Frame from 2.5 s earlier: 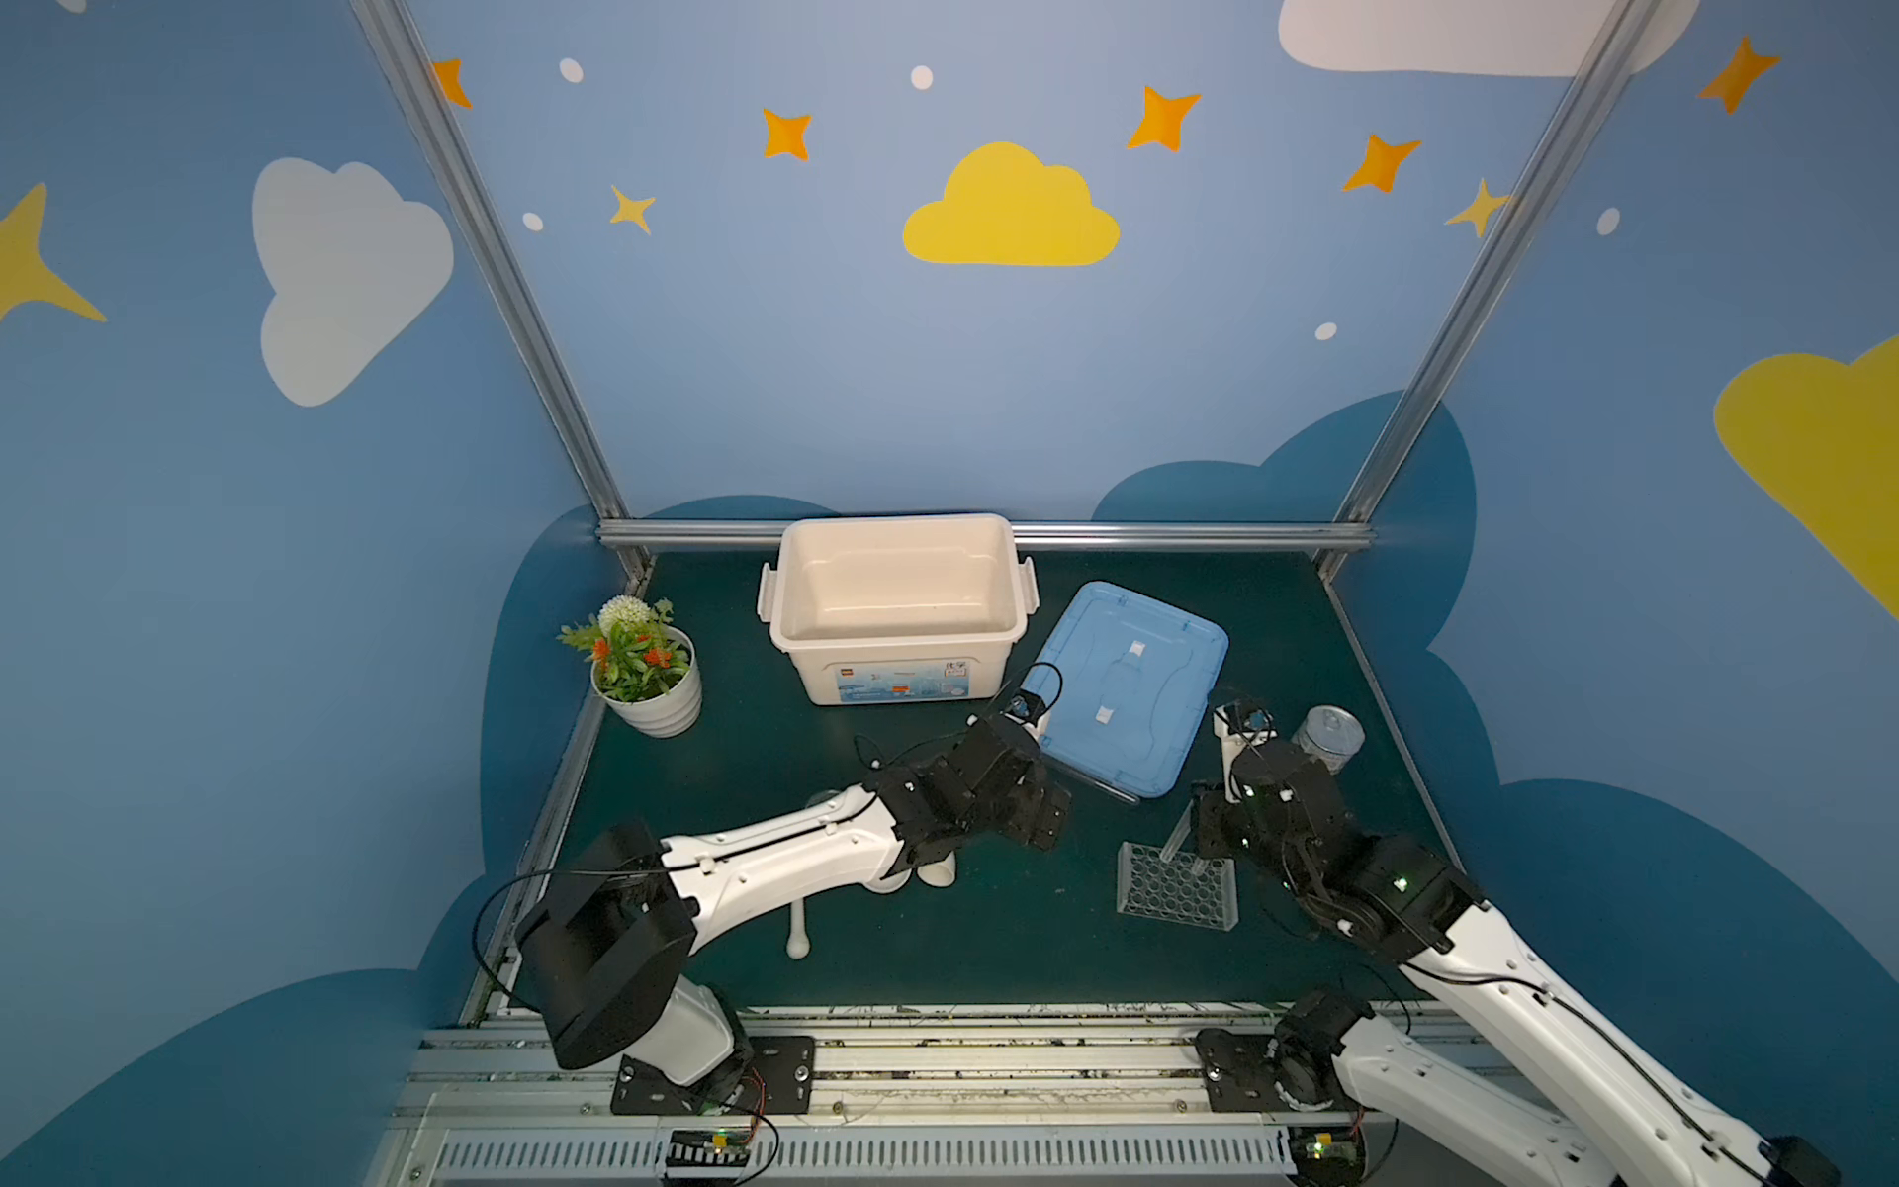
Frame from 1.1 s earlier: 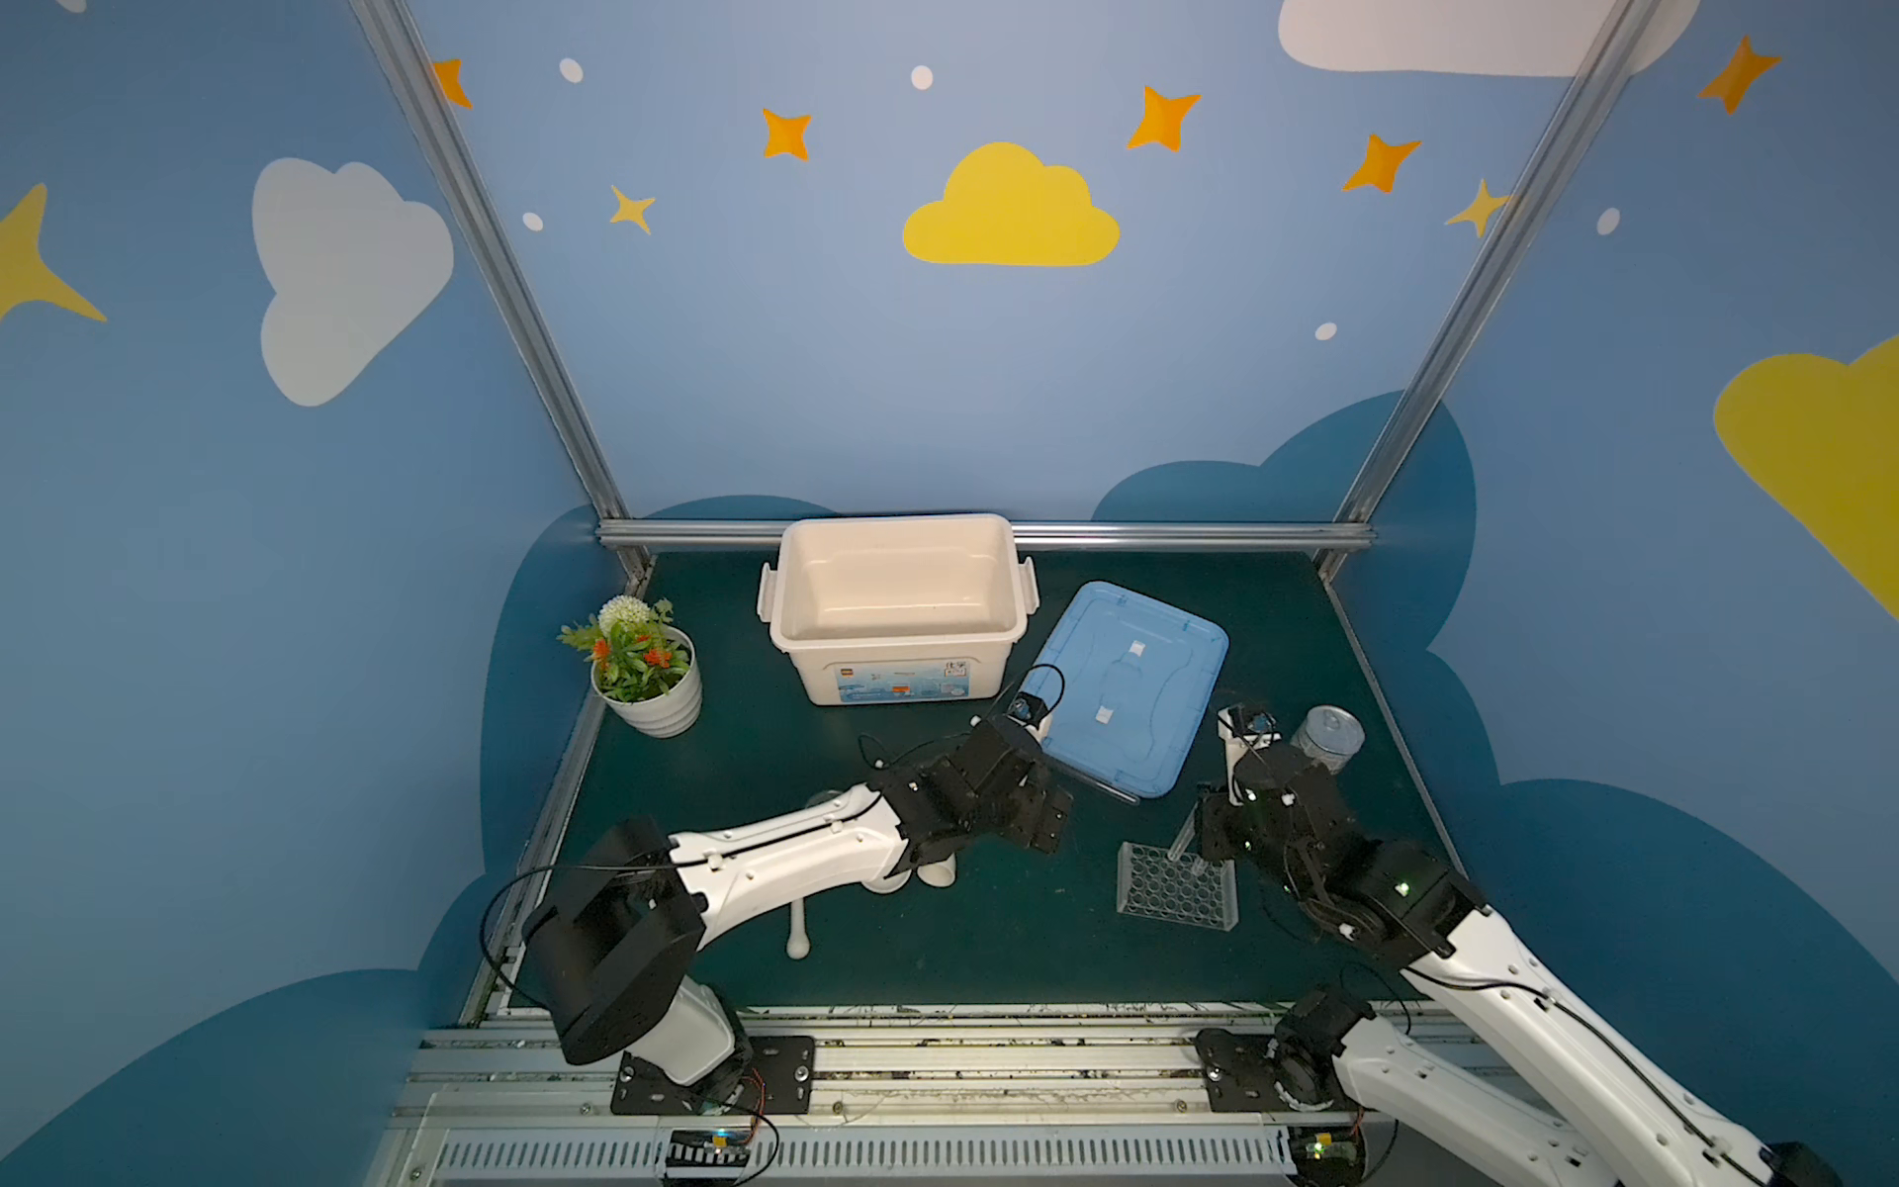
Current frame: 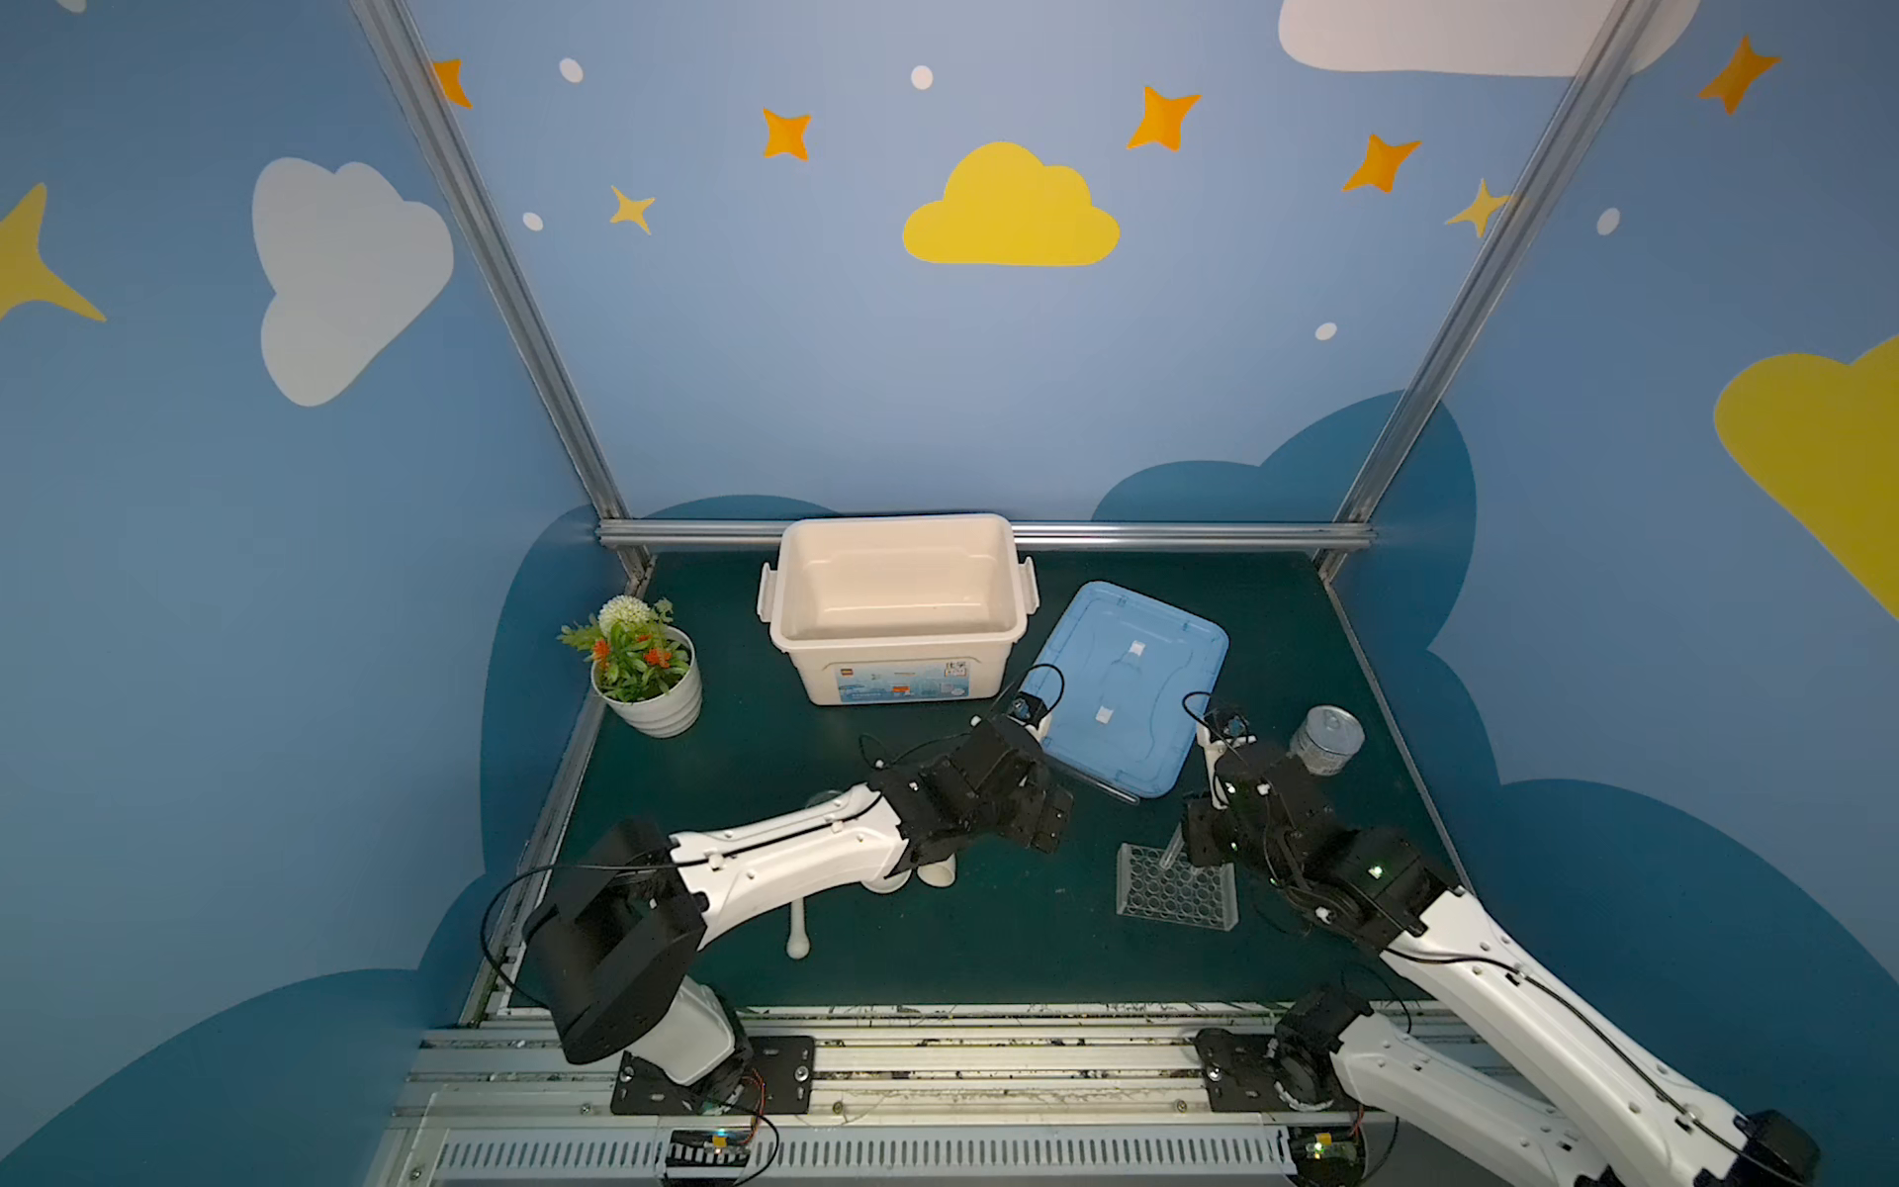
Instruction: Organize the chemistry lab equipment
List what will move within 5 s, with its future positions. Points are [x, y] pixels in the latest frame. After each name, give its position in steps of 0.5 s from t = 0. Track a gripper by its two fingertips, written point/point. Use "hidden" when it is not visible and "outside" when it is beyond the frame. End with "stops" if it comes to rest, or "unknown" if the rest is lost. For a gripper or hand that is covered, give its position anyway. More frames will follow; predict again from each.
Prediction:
robot's left gripper: [1000, 774]/[1068, 805] [1000, 776]/[1068, 807] [1000, 776]/[1068, 808] [1000, 777]/[1068, 807] [976, 767]/[1046, 793] [909, 763]/[982, 777] [882, 769]/[955, 778] stops
robot's right gripper: [1189, 799]/[1202, 798] [1185, 802]/[1200, 799] [1174, 804]/[1207, 799] [1162, 761]/[1207, 751] [1109, 739]/[1146, 722] [1059, 736]/[1083, 725] [1060, 778]/[1081, 766] stops

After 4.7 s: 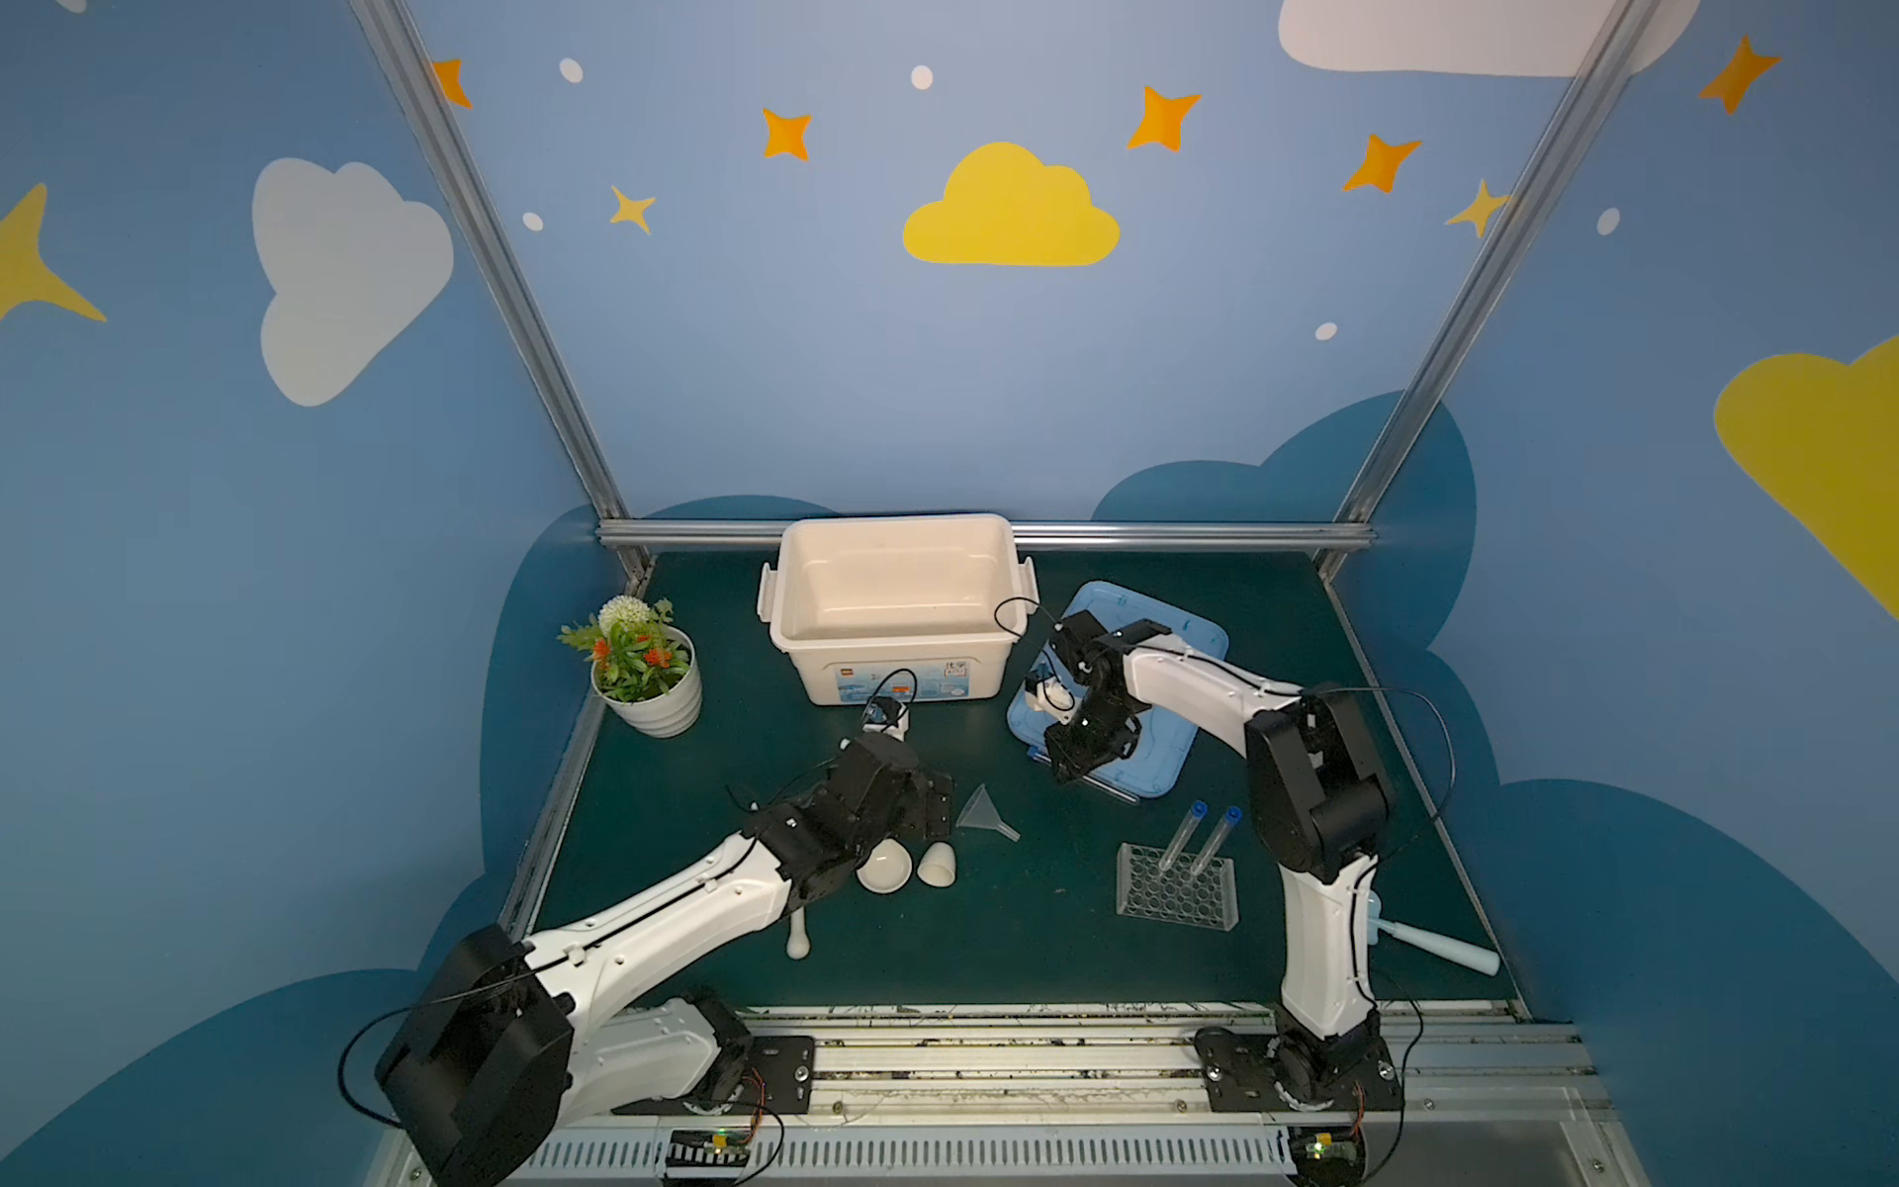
blue-capped test tube: [1086, 775] [1086, 772] [1086, 774] [1084, 782] [1083, 786] [1076, 764] [1065, 739] [1050, 722] [1036, 705] stops
robot's left gripper: [878, 779]/[951, 785] [879, 780]/[951, 786] [879, 780]/[951, 786] [877, 781]/[950, 786] [877, 780]/[950, 786] [885, 776]/[957, 781] [932, 758]/[999, 765] [969, 750]/[1030, 760] [992, 741]/[1041, 750] [1006, 738]/[1039, 744] [1015, 739]/[1040, 744]
robot's right gripper: [1060, 781]/[1078, 771] [1069, 775]/[1087, 764] [1071, 781]/[1085, 770] [1072, 780]/[1082, 772] [1071, 781]/[1077, 776] [1063, 759]/[1070, 755] [1050, 719]/[1057, 716] [1031, 695]/[1038, 694] [1018, 692]/[1024, 691] stops

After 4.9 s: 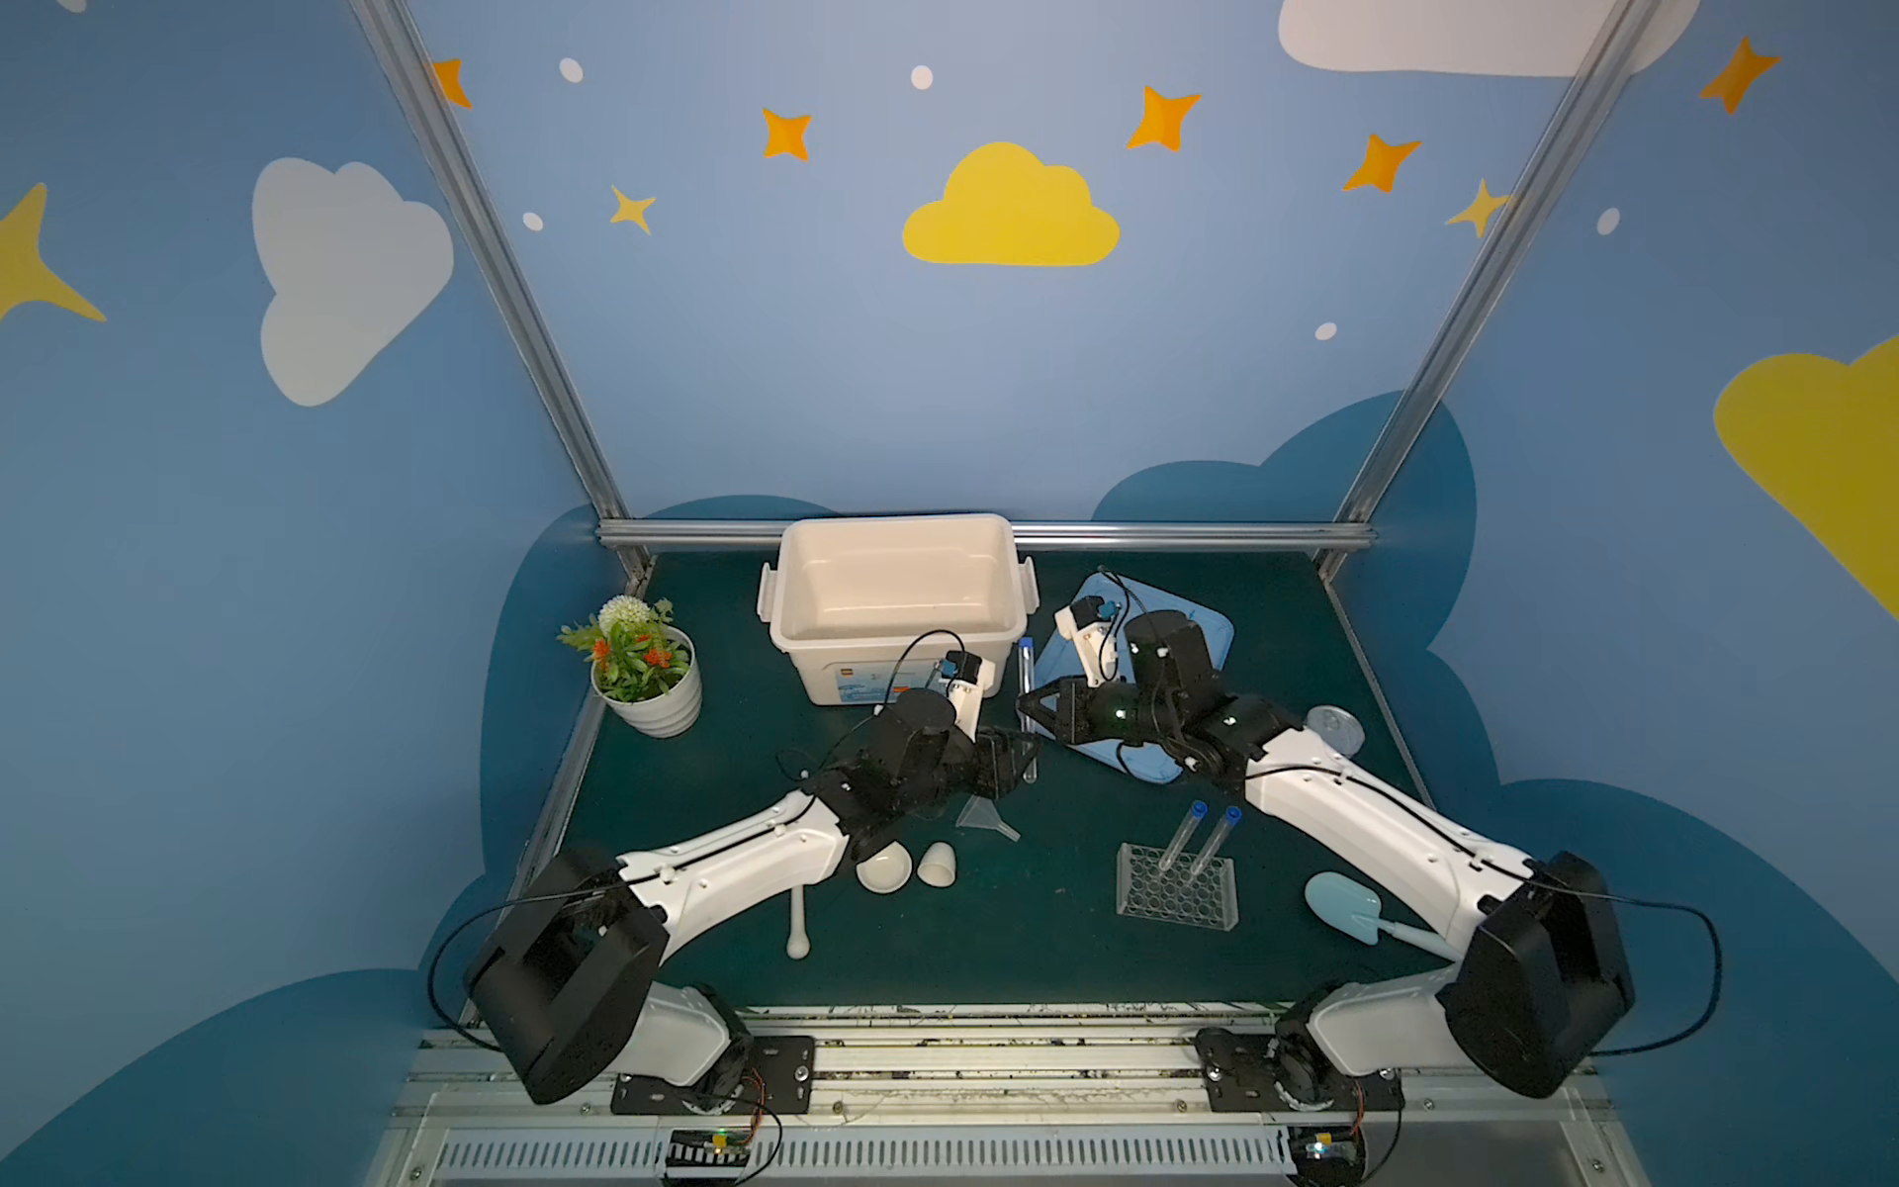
blue-capped test tube: [1027, 706] [1027, 706] [1027, 706] [1027, 708] [1034, 715] [1045, 726] [1047, 730] [1047, 734] [1047, 736] [1047, 736] [1059, 751]
robot's left gripper: [1013, 737]/[1040, 743] [1024, 736]/[1040, 739] [1031, 738]/[1037, 739] [1028, 737]/[1035, 738] [1029, 749]/[1036, 751] [1041, 764]/[1048, 768] [1041, 770]/[1047, 774] [1042, 772]/[1048, 776] [1044, 774]/[1050, 778] [1044, 774]/[1051, 778] [1025, 755]/[1062, 776]
robot's right gripper: [1020, 704]/[1025, 703] [1017, 702]/[1024, 702] [1016, 703]/[1024, 702] [1012, 710]/[1032, 706] [1044, 678]/[1072, 675] [1056, 672]/[1076, 673] [1059, 677]/[1071, 679] [1057, 684]/[1069, 686] [1057, 685]/[1067, 686] [1060, 685]/[1065, 686] [1074, 694]/[1079, 694]

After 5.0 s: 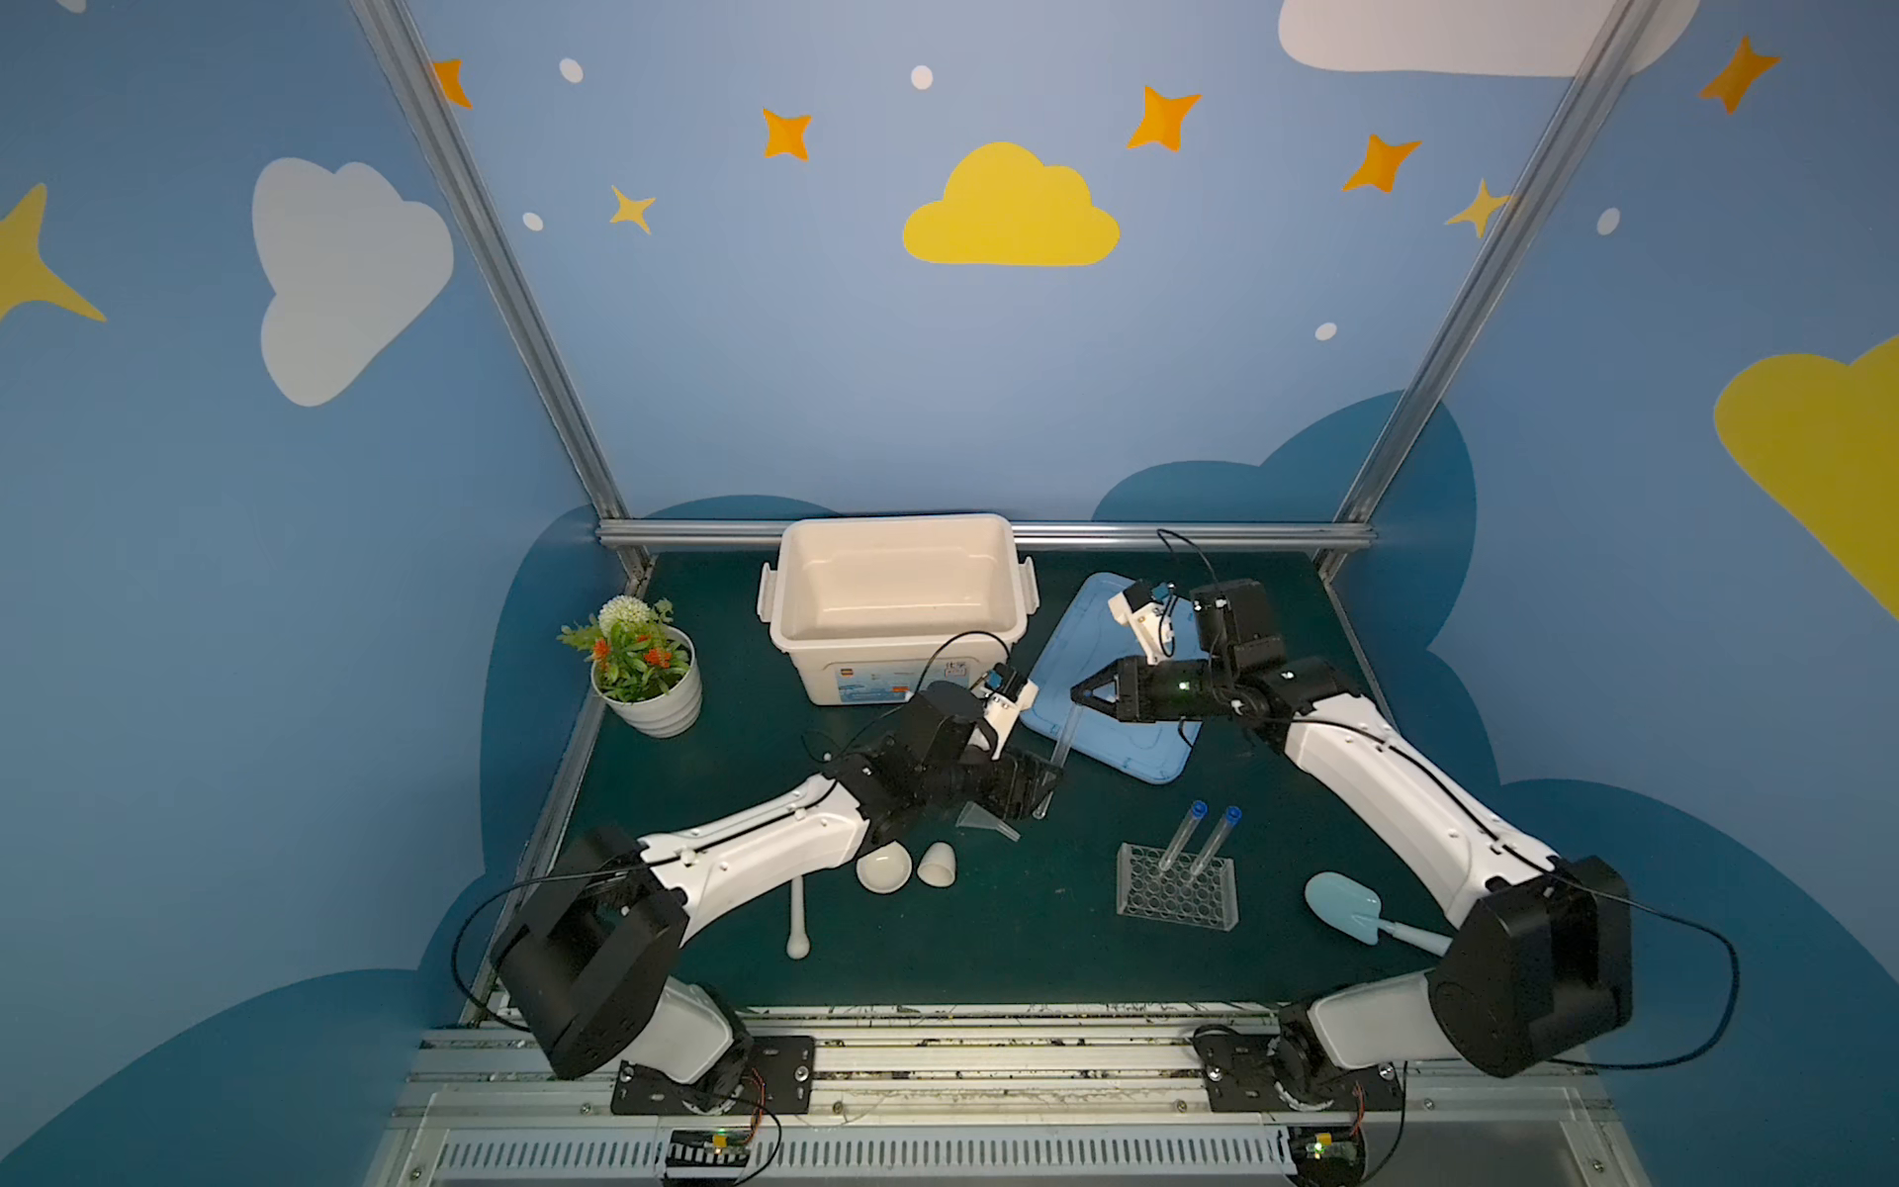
blue-capped test tube: [1059, 751] [1104, 760] [1129, 788] [1154, 816] [1153, 823] [1151, 827] stops
robot's left gripper: [1025, 755]/[1062, 776] [984, 743]/[1046, 771] stops
robot's right gripper: [1074, 694]/[1079, 694] [1111, 709]/[1118, 708] [1143, 760]/[1152, 758] [1157, 775]/[1167, 773] [1158, 777]/[1168, 776] [1156, 785]/[1166, 784] [1153, 789]/[1162, 787] [1149, 793]/[1158, 791] stops

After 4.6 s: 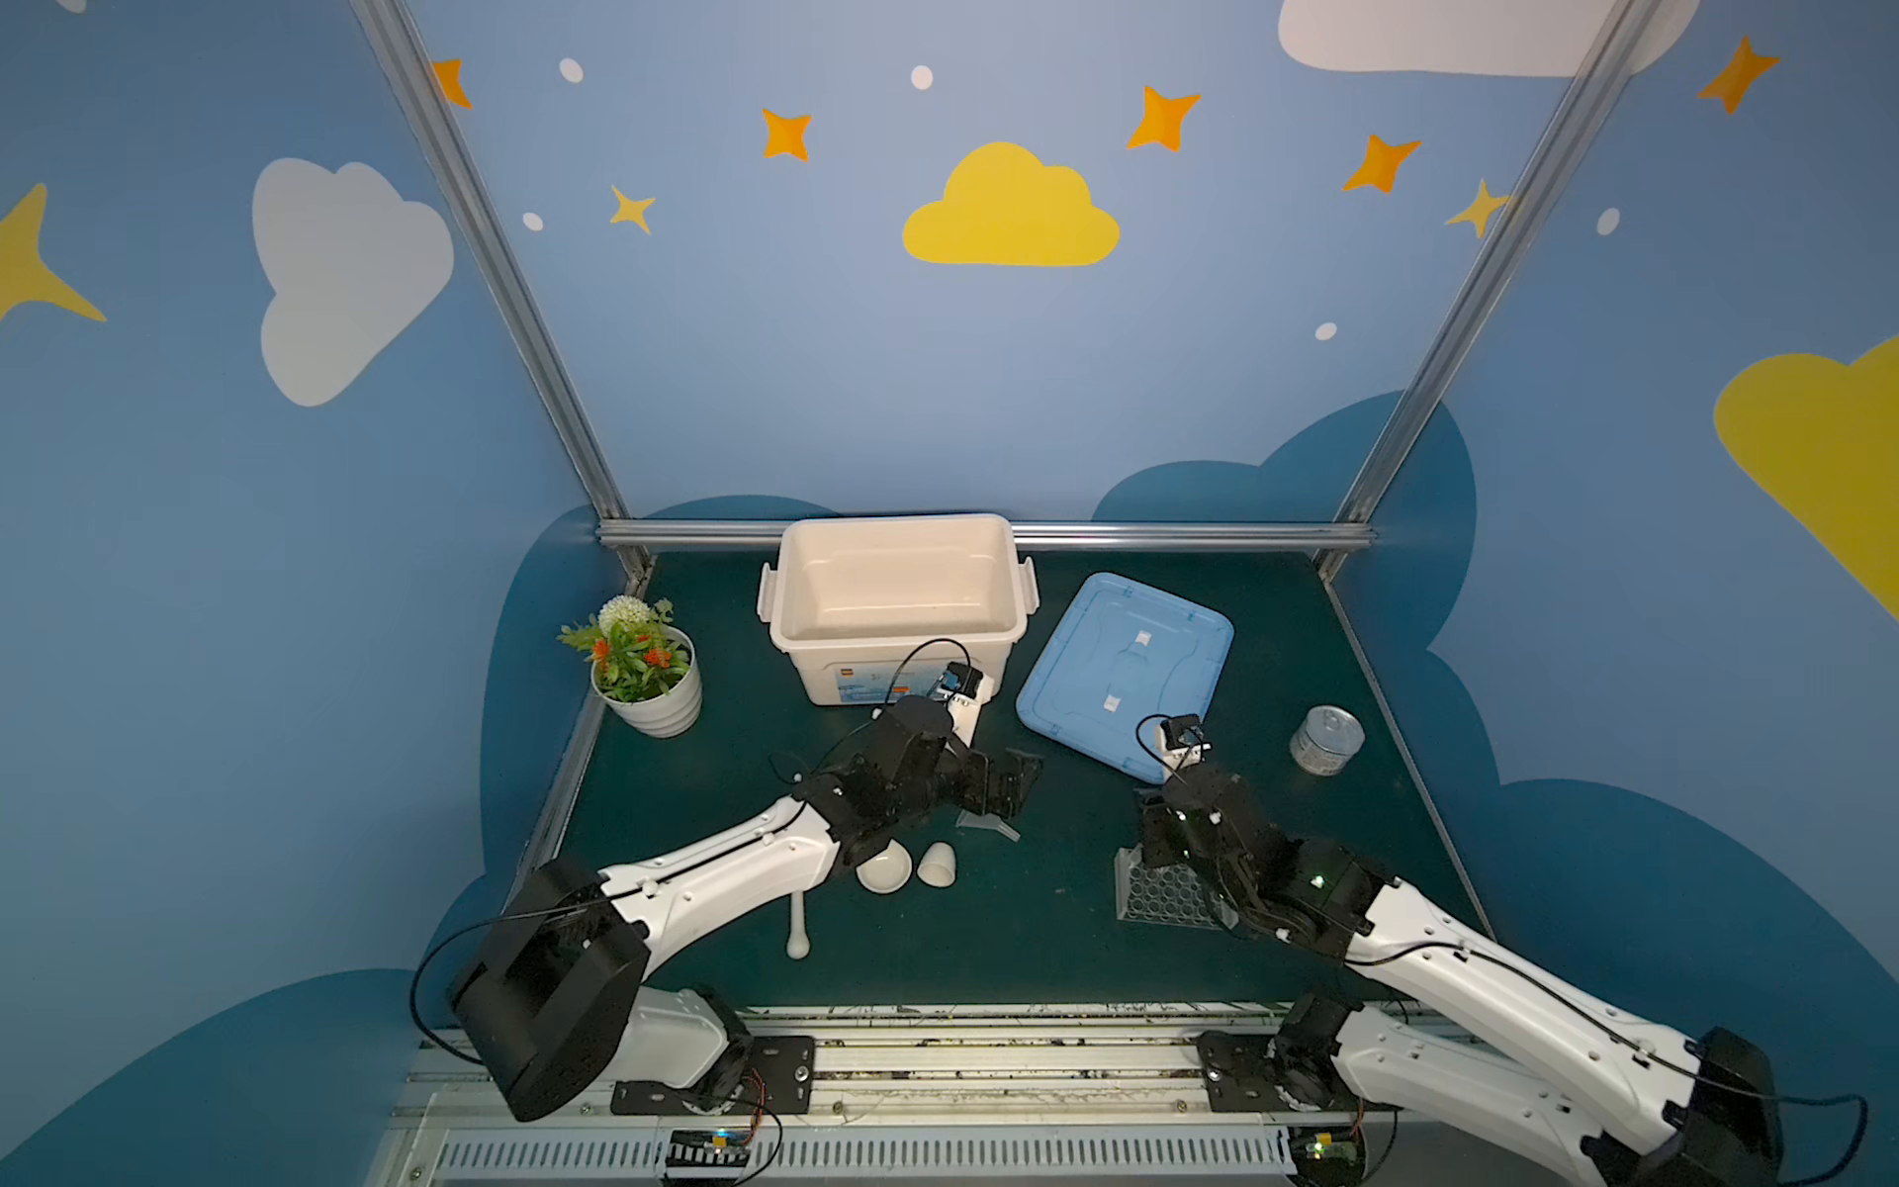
robot's left gripper: [978, 742]/[1041, 764] [970, 744]/[1033, 765] [942, 740]/[1010, 759] [913, 741]/[983, 756] [833, 768]/[909, 767] [775, 811]/[854, 799] [791, 817]/[848, 805] [809, 813]/[841, 806] [820, 796]/[837, 793] [822, 791]/[837, 789] [821, 762]/[837, 760]
robot's right gripper: [1139, 793]/[1167, 789] [1133, 794]/[1172, 787] [1129, 779]/[1174, 771] [1121, 769]/[1166, 761] [1085, 733]/[1132, 721] [1070, 728]/[1115, 716] [1063, 713]/[1107, 703] [1046, 708]/[1092, 697] [1038, 681]/[1084, 675] [1030, 661]/[1075, 659] [1009, 621]/[1044, 624]

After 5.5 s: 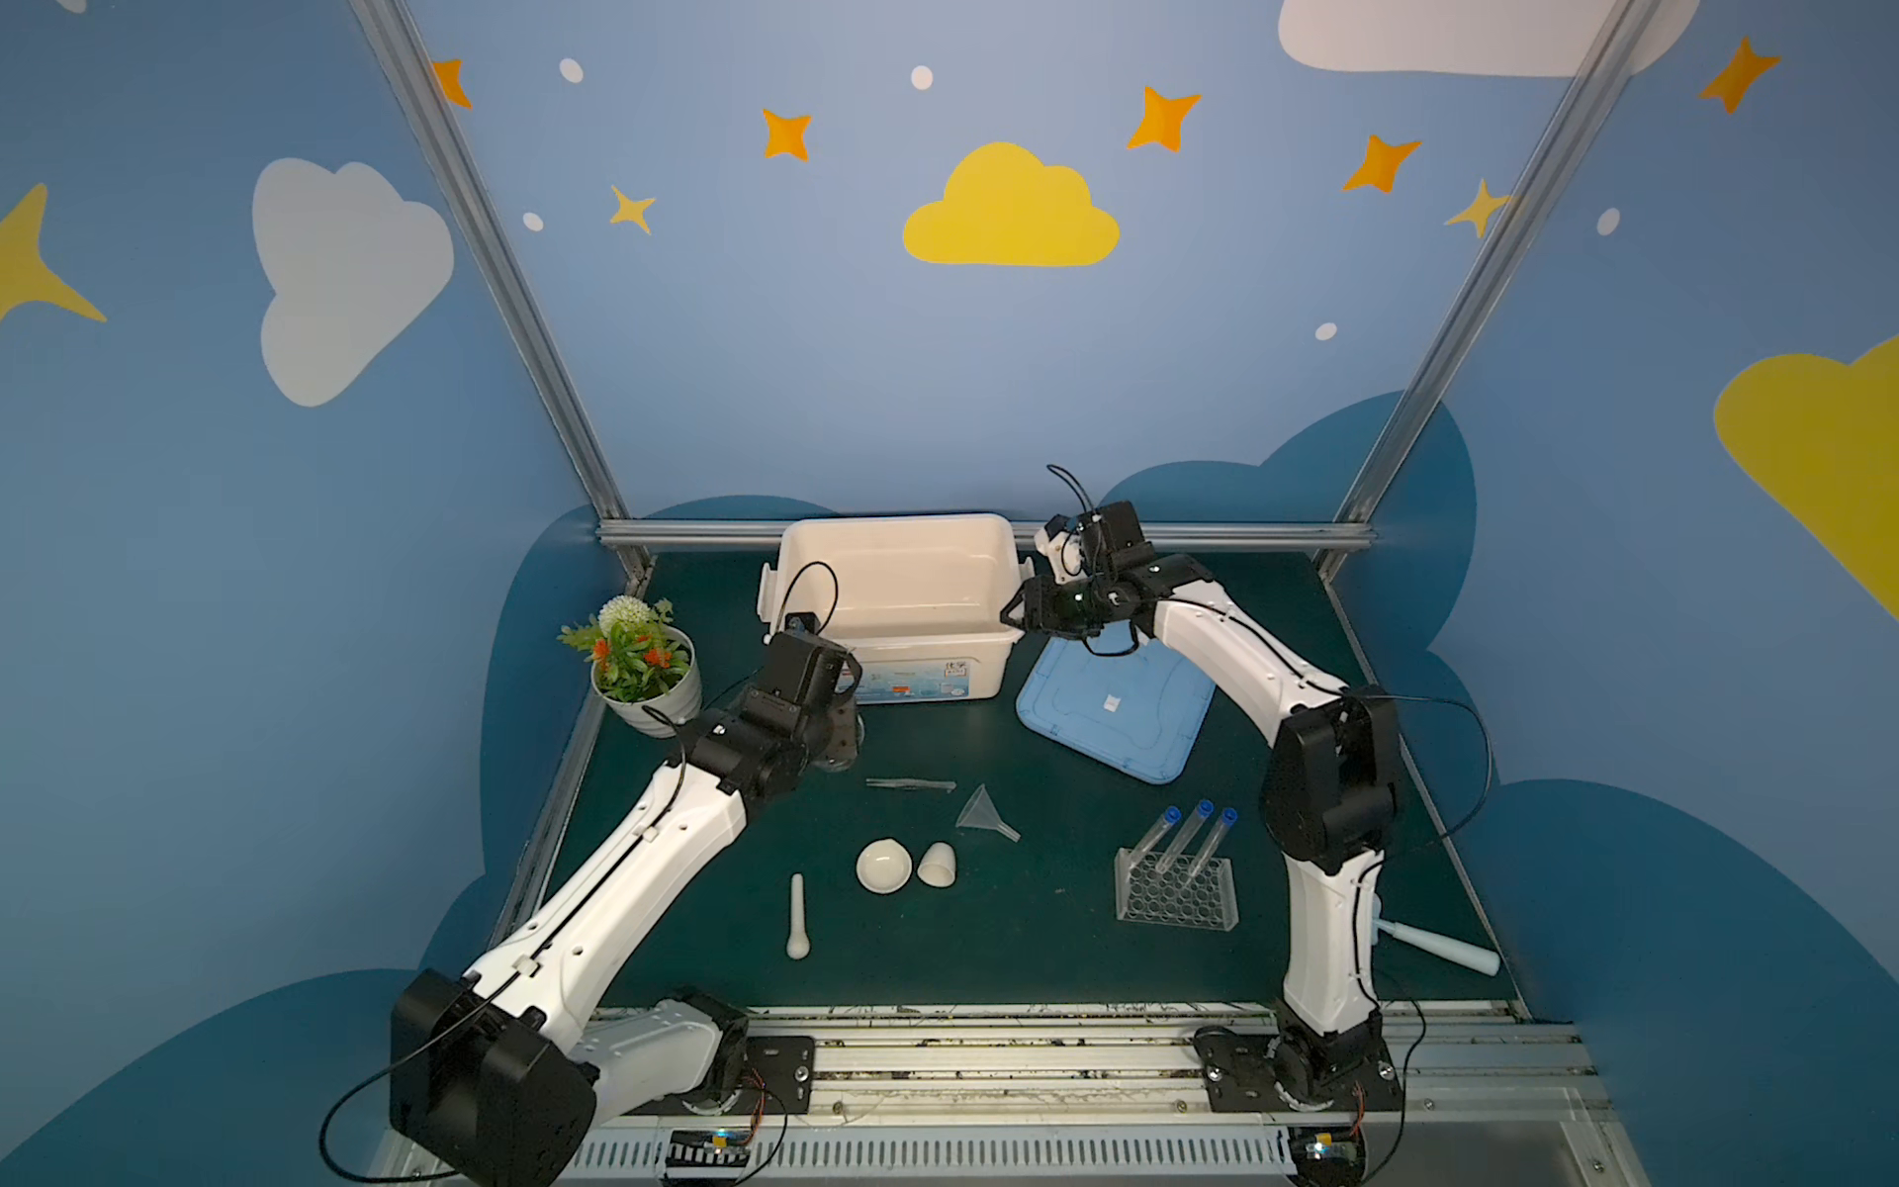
white plastic bin: [896, 605] [897, 616] [899, 627] [899, 636] stops
clear glass flask: [834, 739] [831, 696] [828, 653] [829, 644] [830, 644] [831, 647] [833, 662] stops
robot's left gripper: [819, 714]/[835, 714] [814, 662]/[831, 662] [819, 630]/[835, 629] [818, 601]/[833, 601] [822, 608]/[836, 608] [822, 626]/[836, 626] [828, 645]/[842, 645] [828, 659]/[842, 659] [826, 645]/[839, 645] stops

